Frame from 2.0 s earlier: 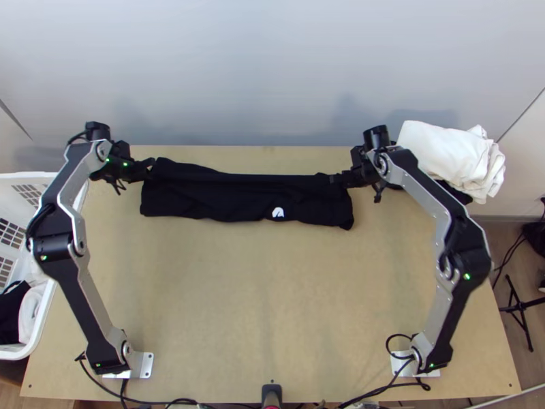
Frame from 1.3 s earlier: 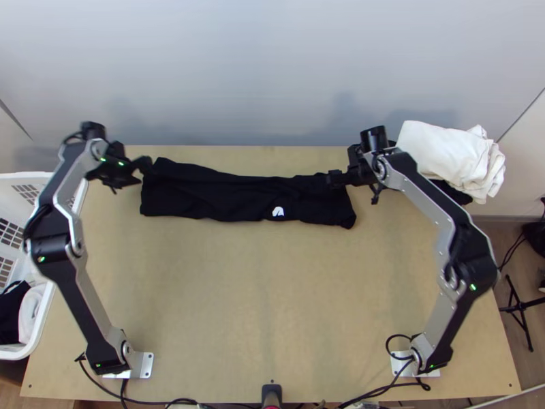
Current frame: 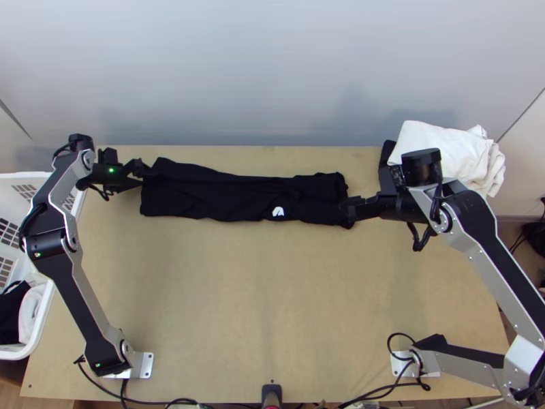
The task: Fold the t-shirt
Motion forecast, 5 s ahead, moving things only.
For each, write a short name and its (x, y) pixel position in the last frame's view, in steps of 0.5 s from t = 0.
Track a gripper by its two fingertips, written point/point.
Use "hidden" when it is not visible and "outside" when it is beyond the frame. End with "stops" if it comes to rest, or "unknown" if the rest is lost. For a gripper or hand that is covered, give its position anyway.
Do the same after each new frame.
black t-shirt: (246, 196) (247, 196) (246, 196) (247, 194) (262, 193) (277, 192) (288, 192) (293, 193) stops
robot's left gripper: (148, 183)/(163, 173) (162, 185)/(168, 181) (160, 181)/(160, 181) (175, 169)/(176, 169) (213, 164)/(214, 164) (257, 164)/(257, 164) (297, 173)/(297, 173) (320, 180)/(335, 180) (305, 165)/(327, 162) (260, 161)/(281, 162) (220, 169)/(244, 172)
robot's right gripper: (336, 206)/(366, 201) (336, 213)/(365, 208) (335, 222)/(363, 217) (335, 235)/(364, 230) (339, 245)/(367, 240) (344, 249)/(372, 245) (346, 253)/(374, 250) (347, 260)/(375, 257) (346, 260)/(372, 257) (345, 238)/(368, 242) (341, 208)/(360, 217)

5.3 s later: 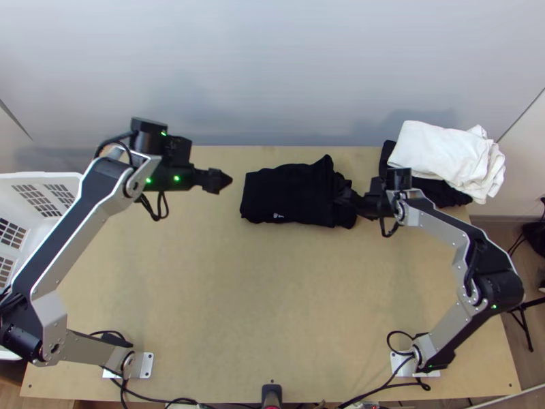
black t-shirt: (296, 194) (290, 194) (297, 187) (347, 140) (413, 106) (444, 120) (450, 145) (453, 153) (453, 155) stops
robot's left gripper: (213, 180)/(238, 185) (208, 183)/(234, 188) (202, 184)/(228, 188) (194, 194)/(220, 199) (188, 203)/(214, 207) (188, 203)/(214, 207) (184, 211)/(209, 214) (176, 214)/(201, 217) (171, 218)/(197, 219) (151, 219)/(177, 218) (130, 229)/(157, 229)
robot's right gripper: (330, 198)/(348, 208) (319, 204)/(321, 204) (329, 186)/(330, 187) (362, 122)/(363, 122) (436, 86)/(437, 87) (484, 111)/(485, 111) (476, 164)/(477, 164) (471, 172)/(479, 177) (477, 162)/(497, 176) (464, 195)/(488, 206) (415, 229)/(442, 232)

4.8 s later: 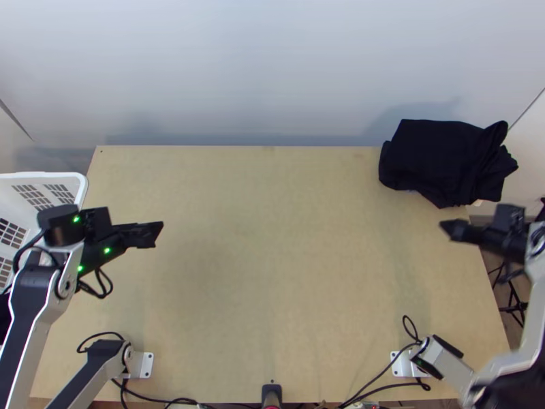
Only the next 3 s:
robot's left gripper: (141, 226)/(167, 226) (116, 234)/(145, 234) (96, 239)/(129, 240) (102, 239)/(136, 242) (108, 244)/(141, 247) stops
robot's right gripper: (438, 221)/(464, 227) (391, 231)/(419, 227) (391, 230)/(423, 221) (404, 236)/(441, 227) (399, 242)/(436, 236) (401, 246)/(437, 243) (402, 246)/(438, 244)

